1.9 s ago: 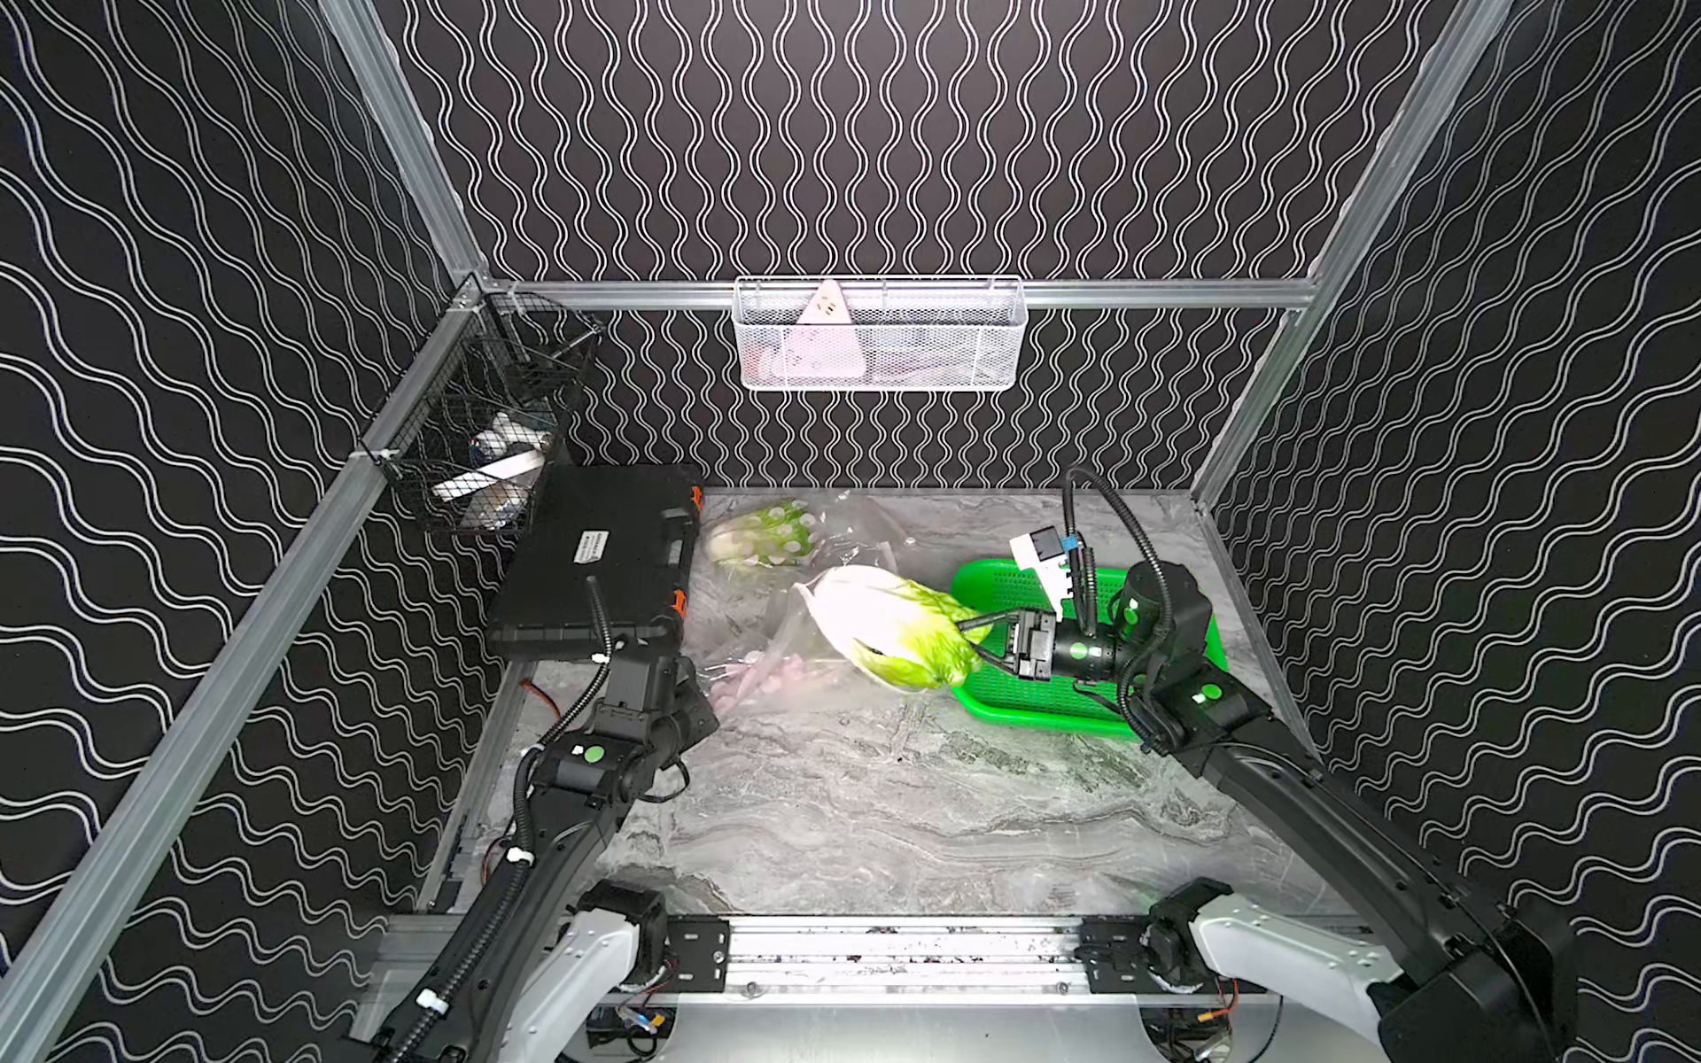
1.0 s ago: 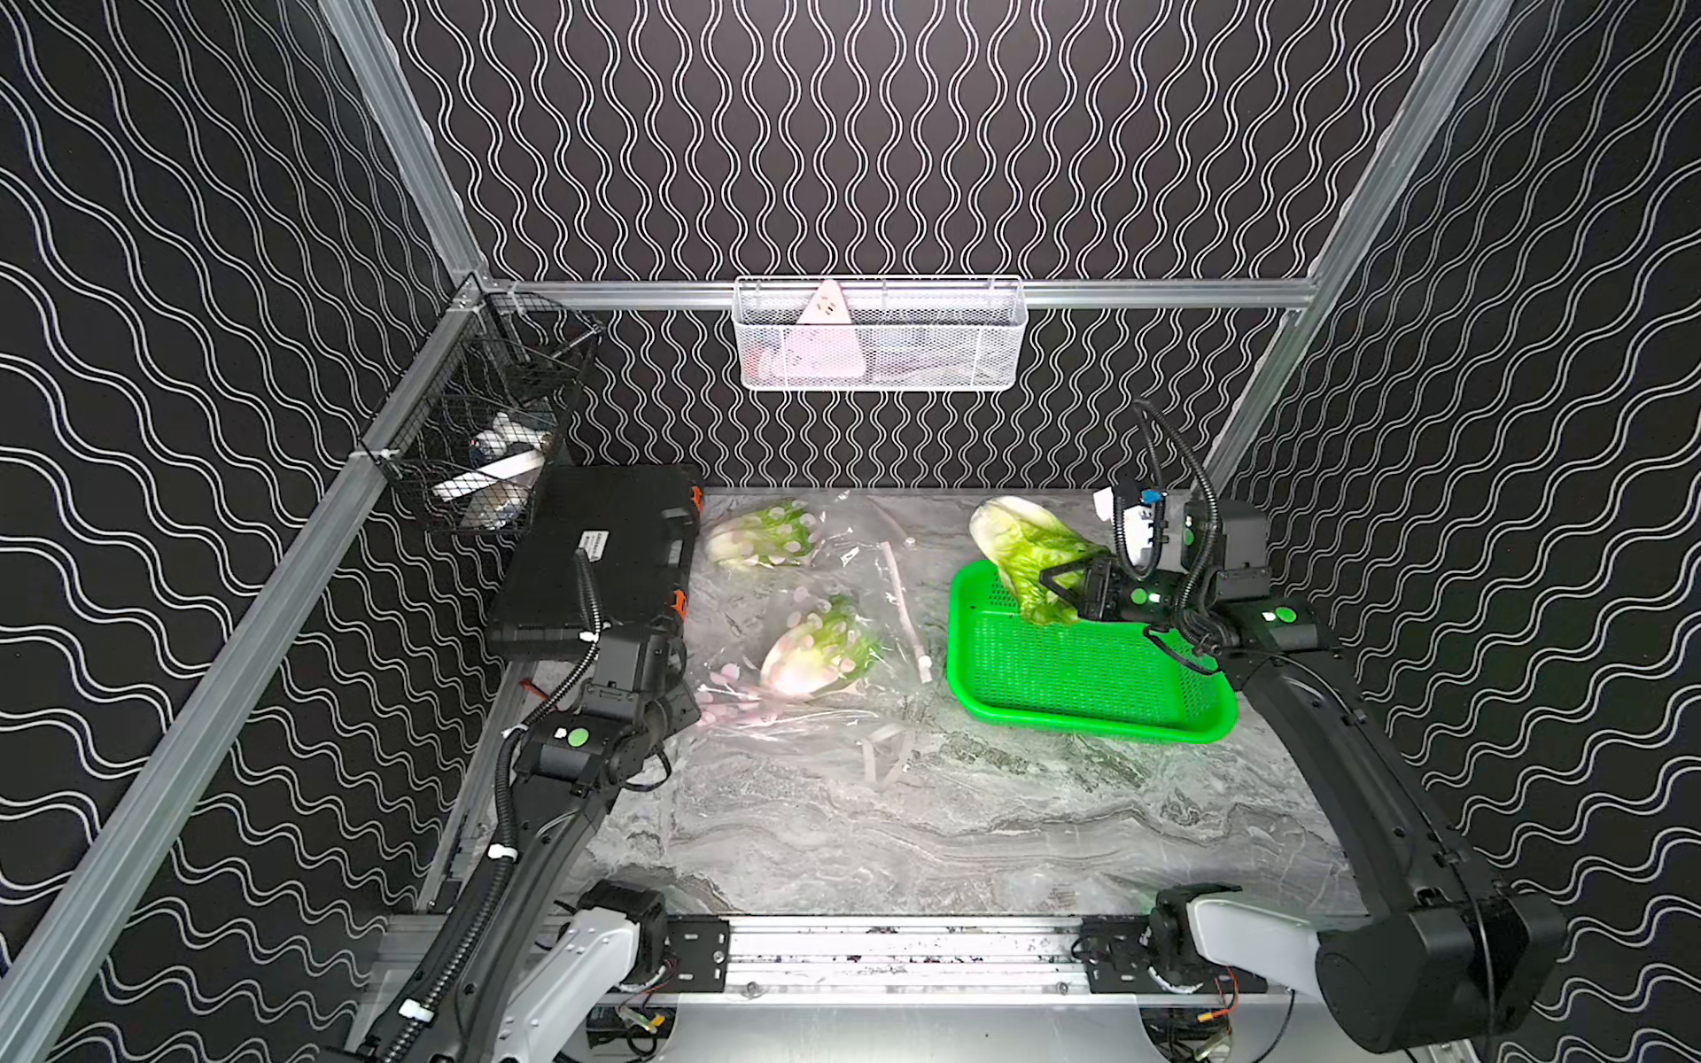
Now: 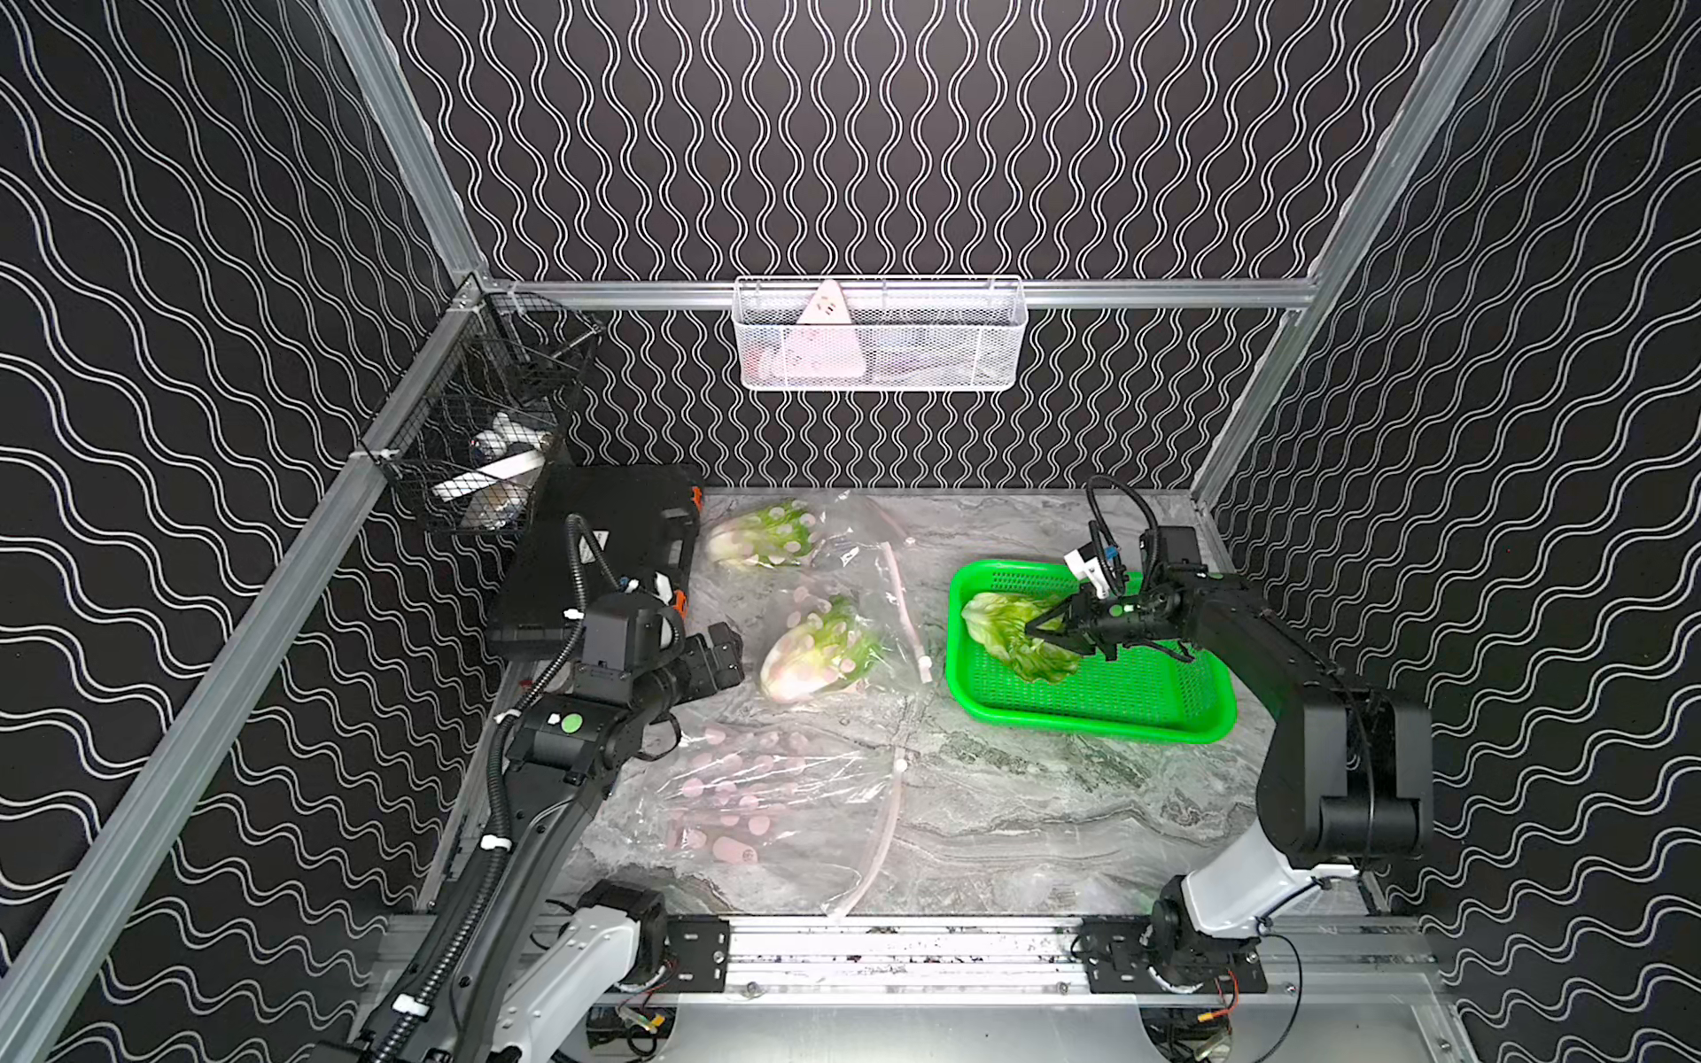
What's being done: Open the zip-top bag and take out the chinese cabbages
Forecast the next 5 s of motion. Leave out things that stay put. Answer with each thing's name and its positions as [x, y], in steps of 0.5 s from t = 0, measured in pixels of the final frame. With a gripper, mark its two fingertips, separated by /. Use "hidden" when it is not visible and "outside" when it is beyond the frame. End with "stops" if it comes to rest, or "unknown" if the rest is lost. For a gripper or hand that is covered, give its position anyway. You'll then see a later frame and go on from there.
chinese cabbage: [821, 651] [821, 651] [821, 651] [821, 651] [821, 651] [821, 651] hidden [819, 696] [817, 709] stops
clear zip-top bag: [837, 638] [837, 638] [837, 638] [837, 638] [837, 638] [832, 634] [801, 629] [802, 659] [810, 695] [806, 706] [807, 709]
robot's left gripper: [671, 661]/[739, 641] [702, 676]/[765, 659] [742, 696]/[800, 675] [827, 722]/[876, 685] [894, 704]/[917, 666] [909, 678]/[919, 657] [847, 621]/[850, 618] [813, 670]/[817, 670] [808, 703]/[812, 704] [772, 686]/[833, 704] [729, 651]/[792, 704]
robot's right gripper: [1027, 629]/[1029, 630] [1024, 604]/[1051, 623] [1075, 577]/[1124, 593] [1065, 577]/[1106, 589] [1044, 596]/[1082, 604] [1034, 604]/[1073, 609] [1003, 648]/[1041, 638] [914, 663]/[937, 616] [840, 696]/[852, 639] [822, 696]/[833, 647] [824, 678]/[827, 665]

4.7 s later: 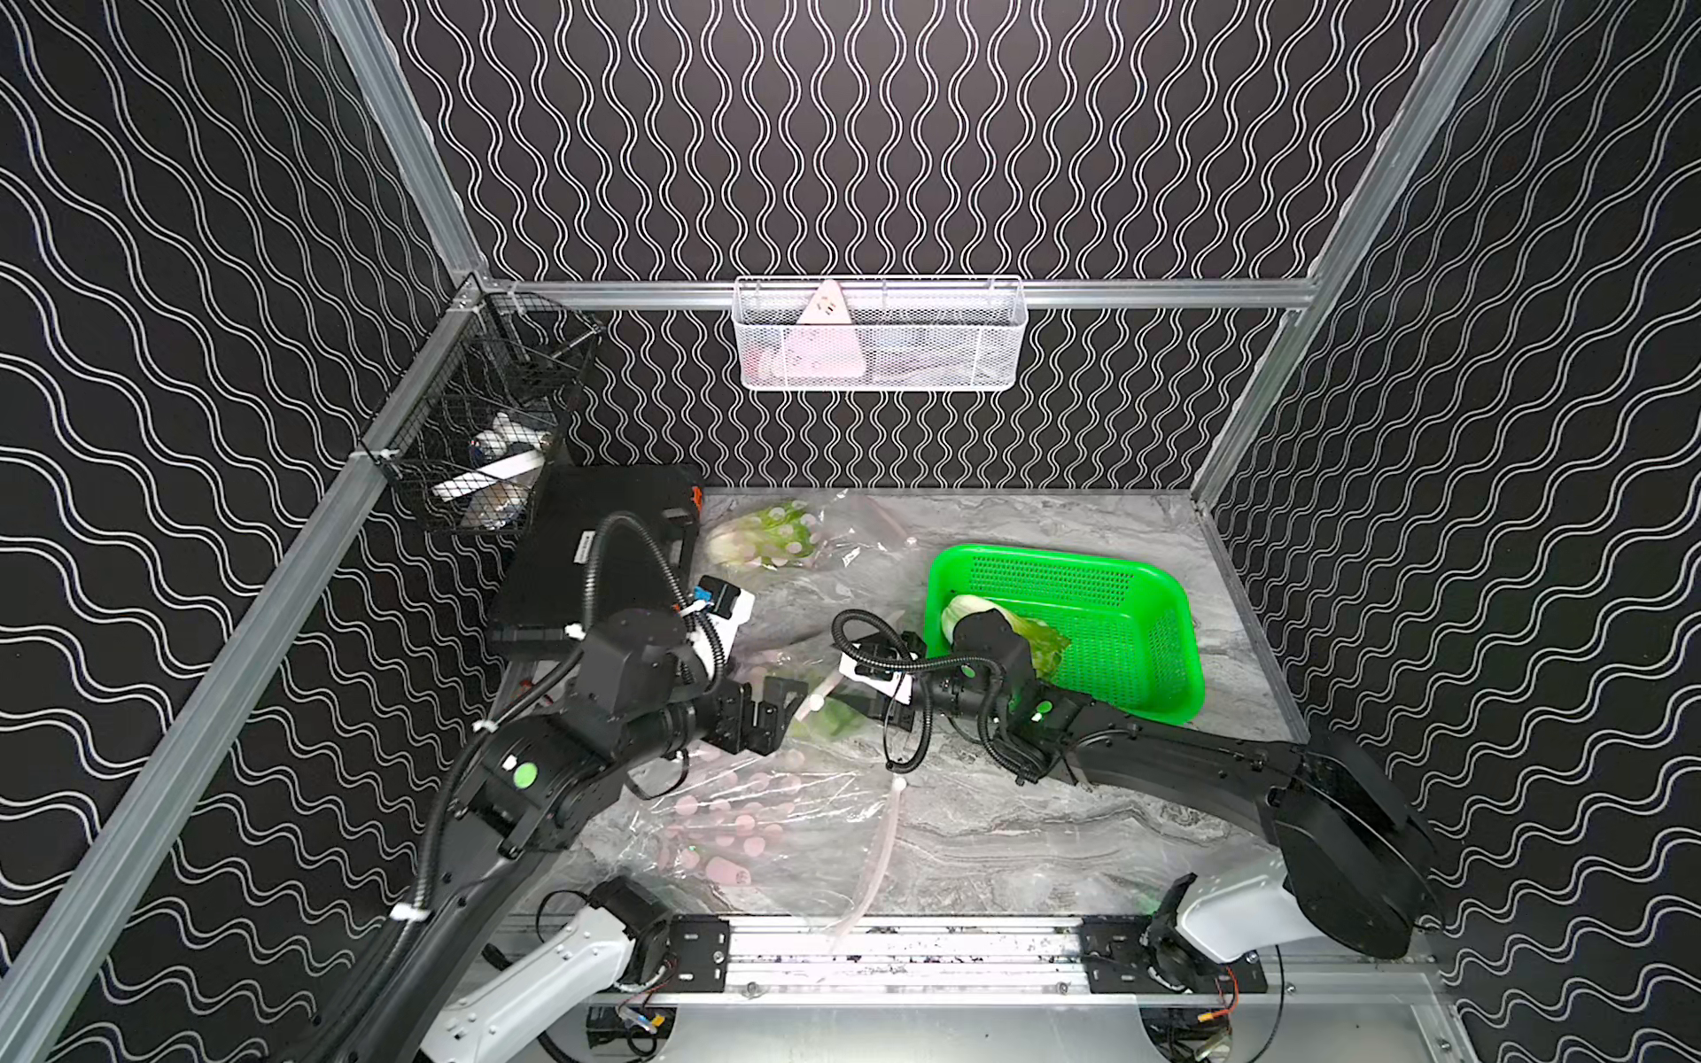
clear zip-top bag: [805, 707] [808, 710] [812, 713] [816, 715] [821, 715] [822, 715] [826, 715] [831, 718] stops
robot's left gripper: [737, 663]/[806, 689] [753, 651]/[801, 712] [790, 674]/[813, 721] [802, 674]/[817, 702] [802, 686]/[820, 724] [816, 691]/[820, 699] [815, 694]/[816, 697] stops
robot's right gripper: [824, 691]/[833, 649] [824, 677]/[825, 672] [833, 680]/[833, 679] [835, 683]/[835, 681] [833, 680]/[833, 678] [834, 679]/[834, 677] [837, 704]/[844, 655] [845, 689]/[845, 654] [837, 707]/[833, 682] [829, 707]/[826, 688] [825, 705]/[824, 698]

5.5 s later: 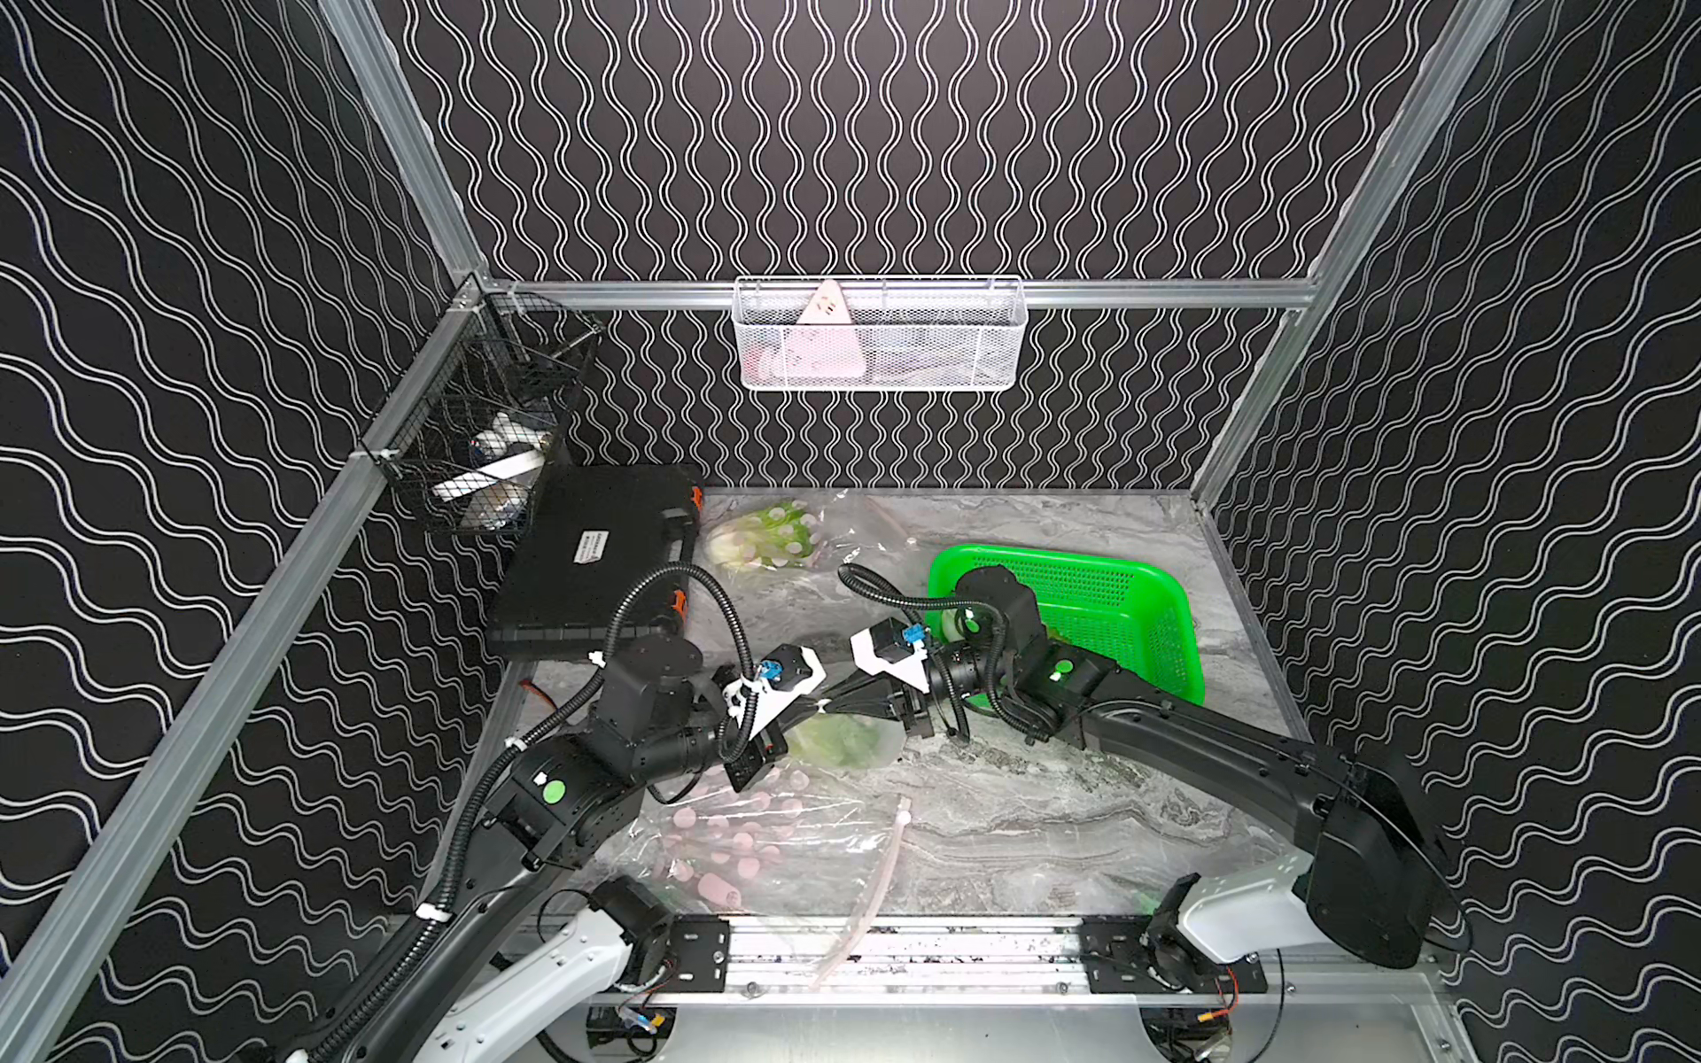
chinese cabbage: [827, 736] [820, 738] [800, 735] [782, 730] [787, 728] [794, 726] stops
robot's left gripper: [814, 707]/[815, 709] [800, 703]/[801, 705] [743, 664]/[745, 667] [734, 655]/[736, 656] [734, 654]/[737, 656] [755, 663]/[757, 665] [780, 674]/[782, 676] stops
robot's right gripper: [825, 706]/[824, 700] [829, 706]/[828, 700] [843, 711]/[843, 705] [876, 710]/[877, 705] [897, 700]/[898, 695] [897, 699]/[905, 665] [875, 666]/[879, 659] [853, 670]/[855, 666] [845, 694]/[846, 691] [839, 701]/[842, 697] [841, 668]/[853, 657]

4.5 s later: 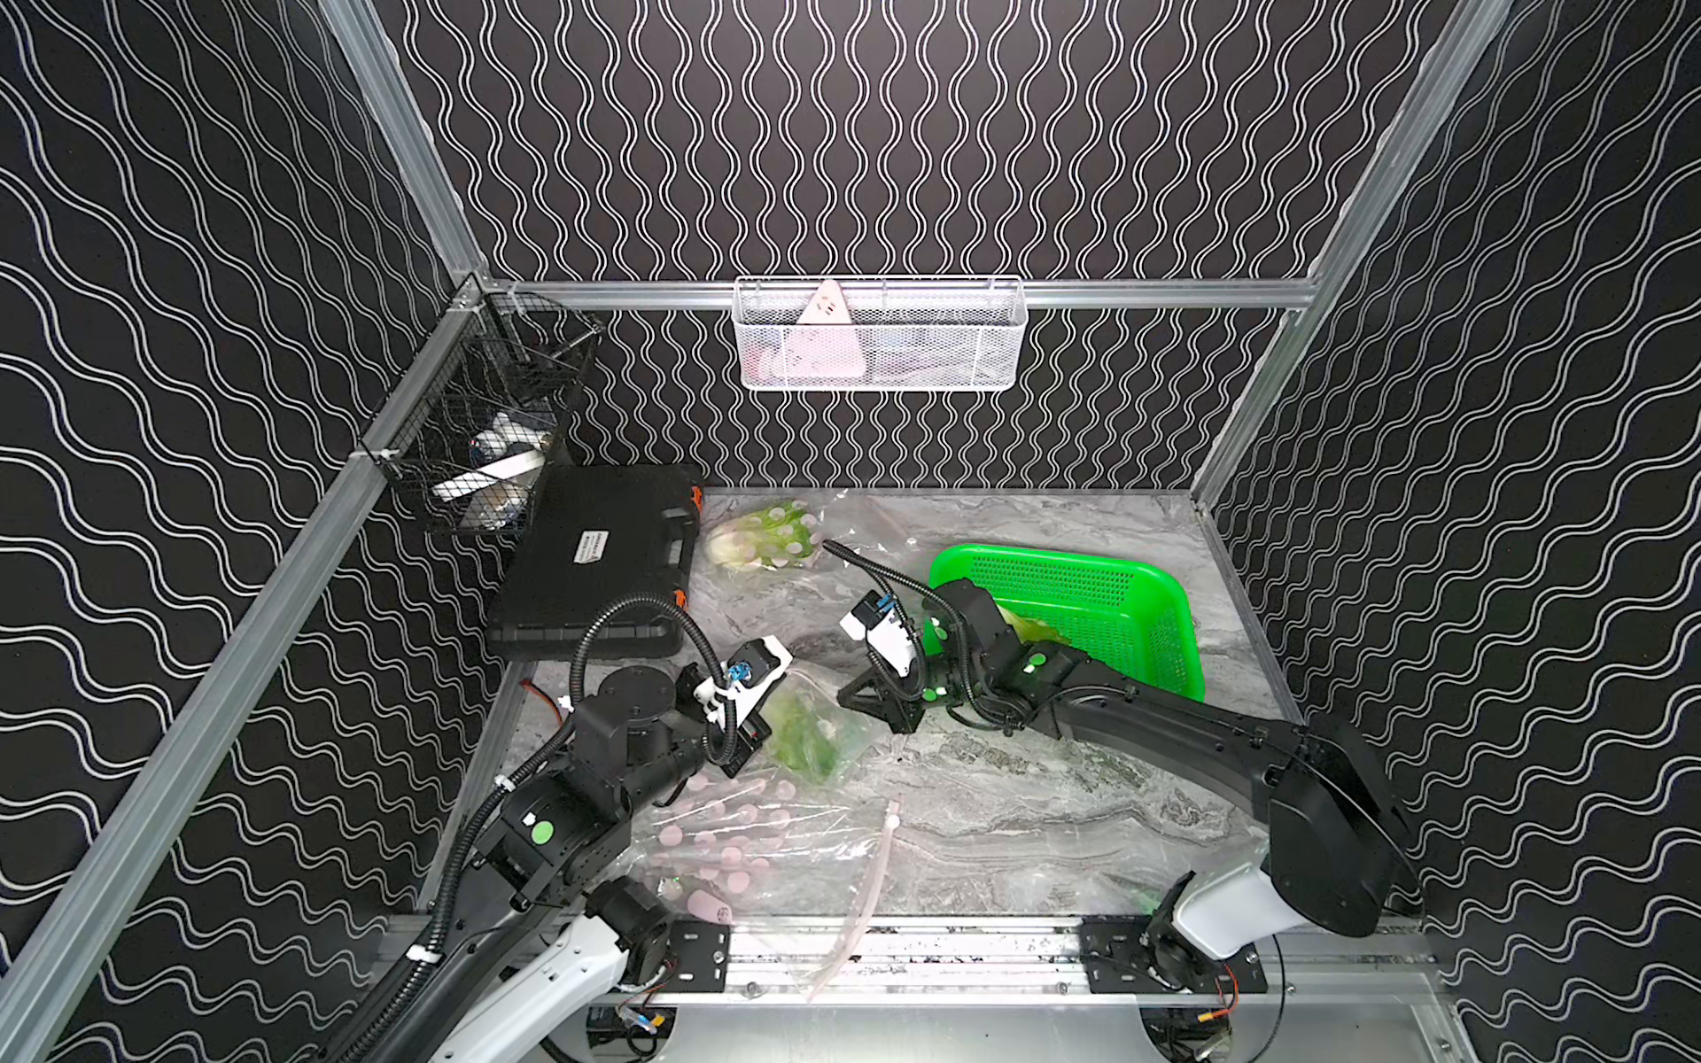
clear zip-top bag: [803, 723] [809, 711] [814, 701] [817, 697] [818, 702] [812, 705] [809, 707] [804, 711] [801, 712] [787, 724] [771, 740]
robot's left gripper: [782, 674]/[785, 676] [784, 673]/[786, 675] [785, 677]/[786, 679] [783, 683]/[785, 685] [788, 685]/[789, 687] [789, 684]/[791, 686] [790, 682]/[792, 685] [795, 680]/[796, 682] [795, 686]/[797, 688] [728, 629]/[799, 666] [696, 629]/[764, 636]
robot's right gripper: [839, 701]/[842, 697] [841, 668]/[853, 657] [834, 655]/[845, 647] [868, 625]/[892, 612] [857, 659]/[867, 651] [835, 659]/[843, 653] [834, 669]/[842, 664] [822, 700]/[837, 689] [801, 674]/[817, 664] [818, 739]/[838, 726] [807, 778]/[821, 764]

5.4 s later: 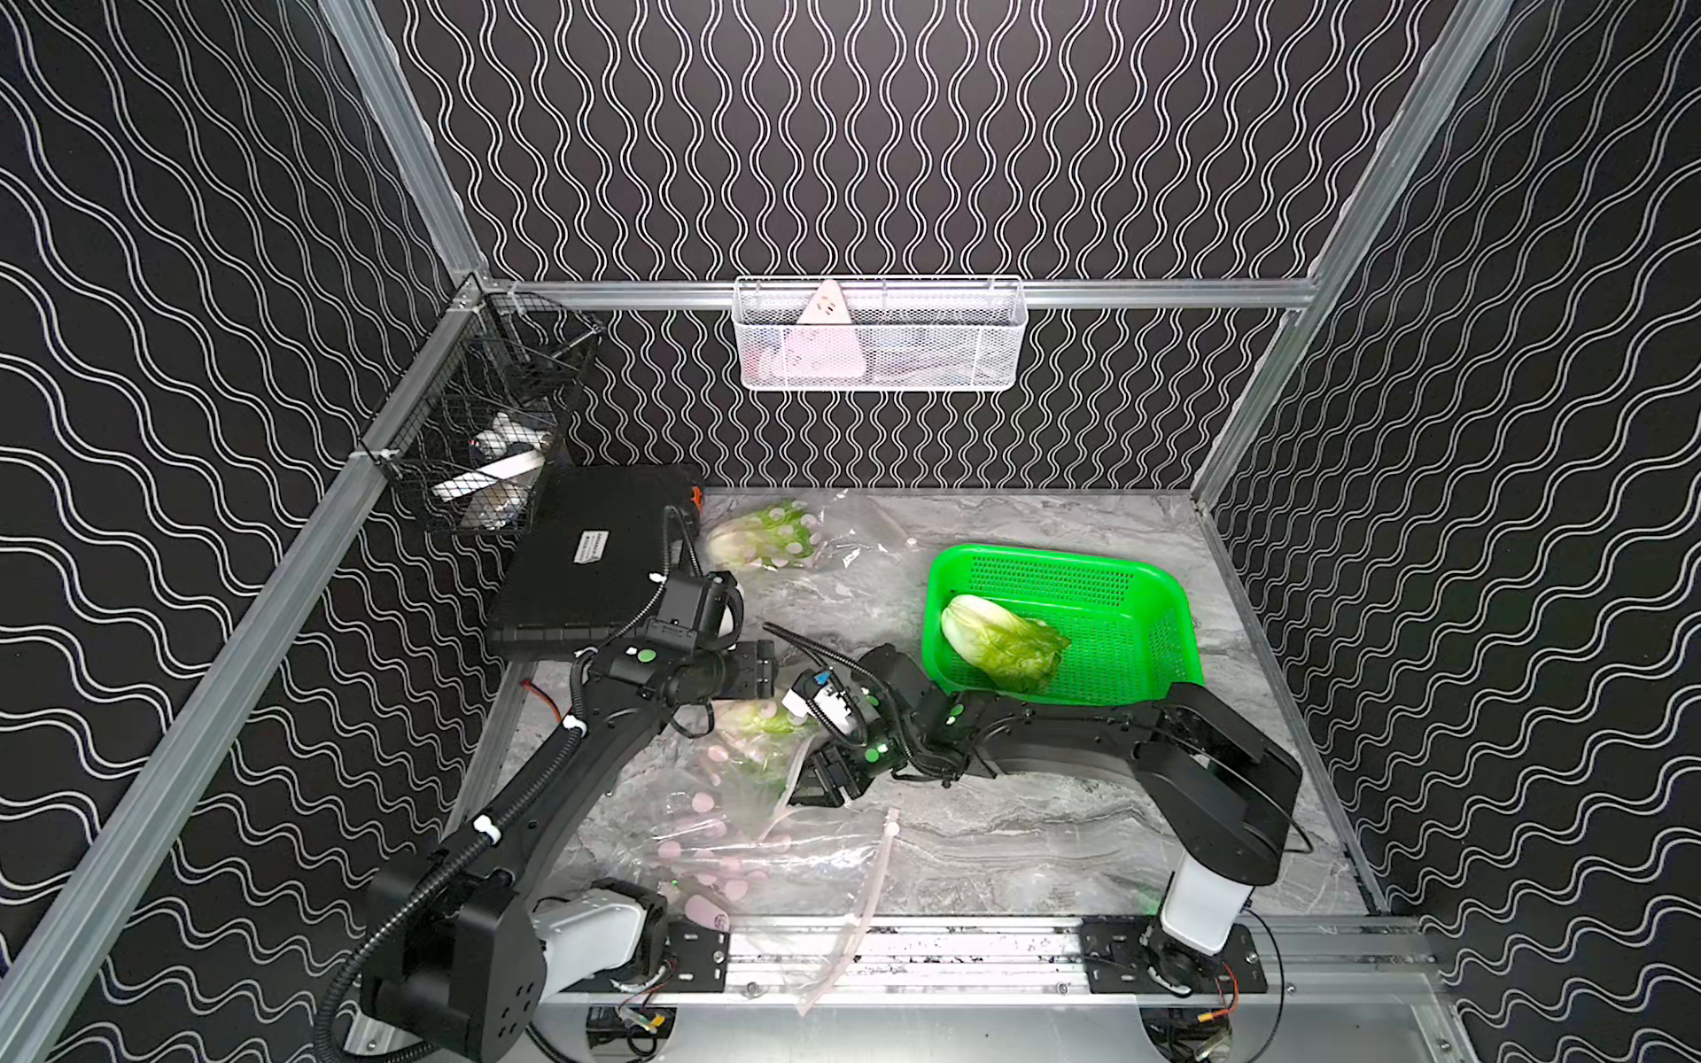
clear zip-top bag: [757, 752] [752, 747] [760, 733] [771, 741] [771, 741] [774, 738] [781, 736] [781, 733] stops
robot's left gripper: [723, 668]/[776, 667] [734, 691]/[780, 687] [728, 693]/[788, 688] [740, 660]/[803, 666] [744, 705]/[812, 711] [759, 709]/[823, 726] [772, 691]/[838, 709] [774, 697]/[840, 716] [814, 710]/[822, 713] [823, 690]/[825, 691] [839, 687]/[841, 688]
robot's right gripper: [781, 800]/[797, 783] [771, 774]/[792, 757] [788, 710]/[809, 693] [807, 744]/[819, 730] [808, 726]/[823, 712] [816, 710]/[830, 702] [808, 712]/[822, 703] [807, 710]/[820, 702] [810, 712]/[824, 704] [801, 718]/[810, 709] [793, 720]/[810, 706]

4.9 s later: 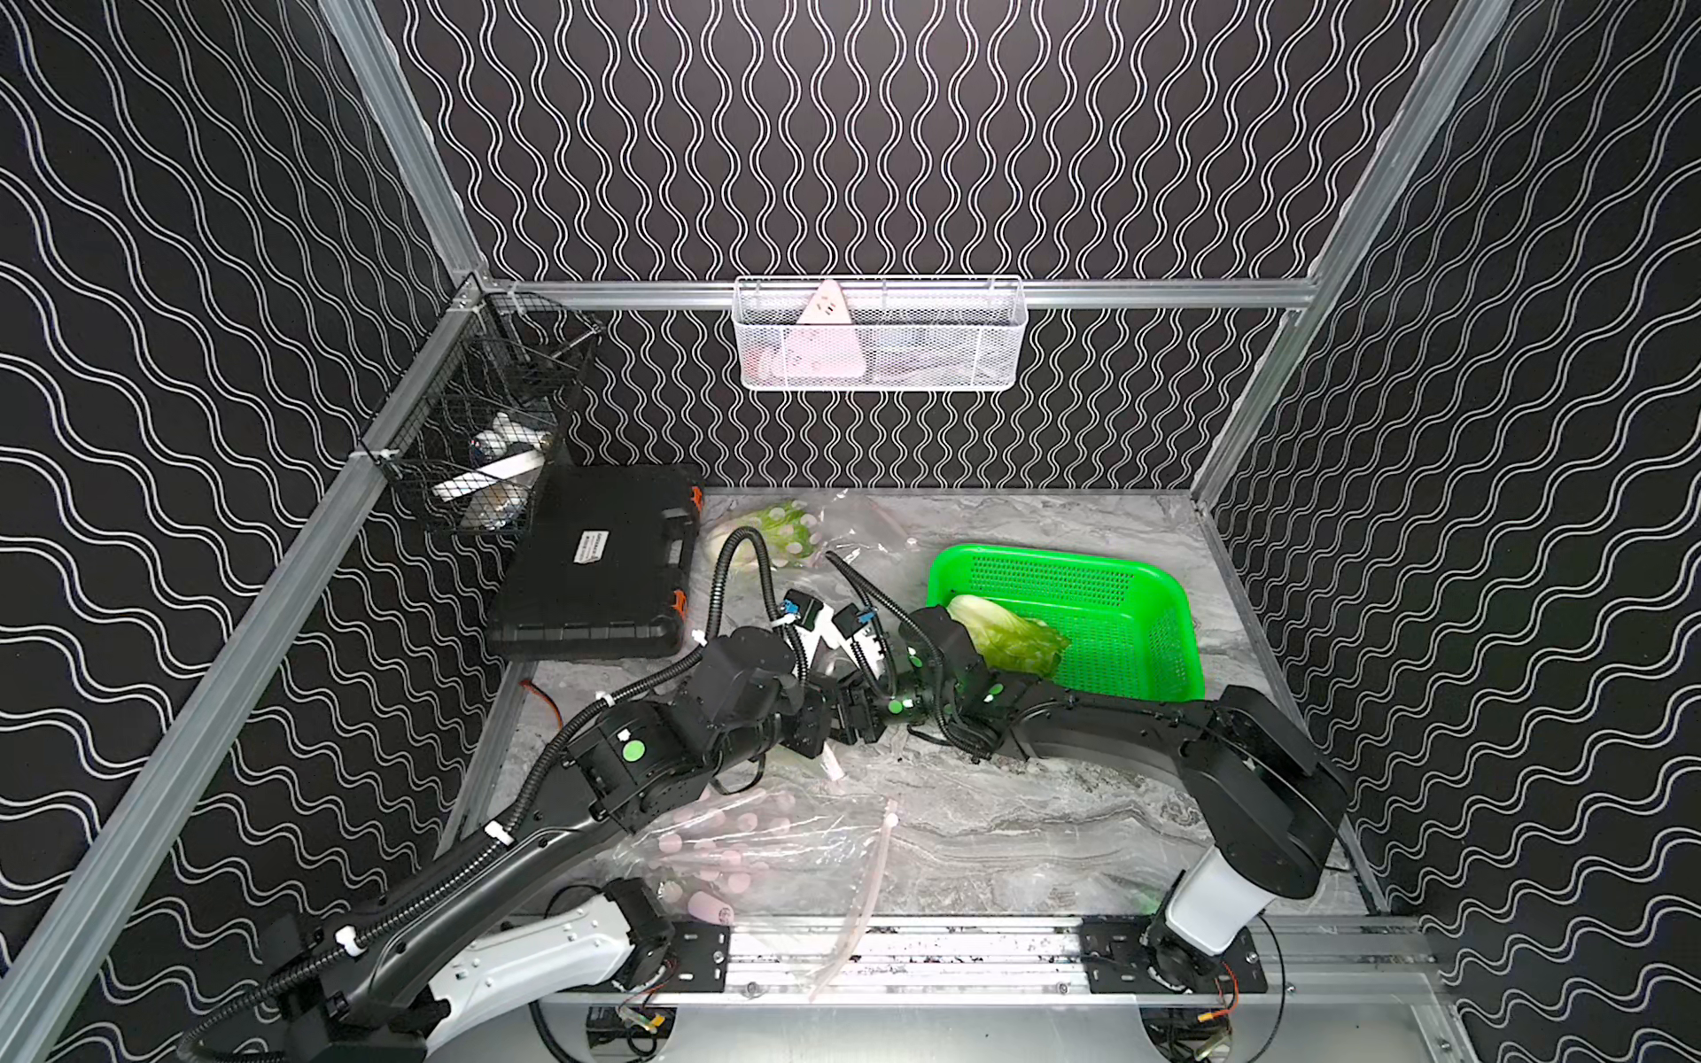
chinese cabbage: hidden hidden hidden [765, 704] [763, 707] [761, 714] [771, 711] [829, 690] [844, 693] [846, 702] [848, 707]
clear zip-top bag: [781, 723] [792, 718] [802, 708] [805, 702] [803, 702] [800, 708] [804, 710] [865, 693] [885, 697] [892, 708] [896, 715]
robot's left gripper: [835, 683]/[837, 684] [849, 705]/[857, 710] [760, 659]/[836, 683] [705, 680]/[757, 667] [732, 695]/[775, 680] [737, 697]/[777, 682] [710, 657]/[772, 635] [739, 656]/[775, 618] [805, 614]/[828, 594] [839, 646]/[859, 637] [804, 622]/[805, 622]
robot's right gripper: [794, 720]/[808, 707] [790, 722]/[815, 709] [811, 701]/[838, 688] [807, 705]/[826, 693] [798, 697]/[814, 682] [790, 721]/[795, 713] [791, 718]/[791, 717] [853, 689]/[853, 688] [893, 726]/[893, 725] [888, 735]/[888, 733] [885, 711]/[885, 709]

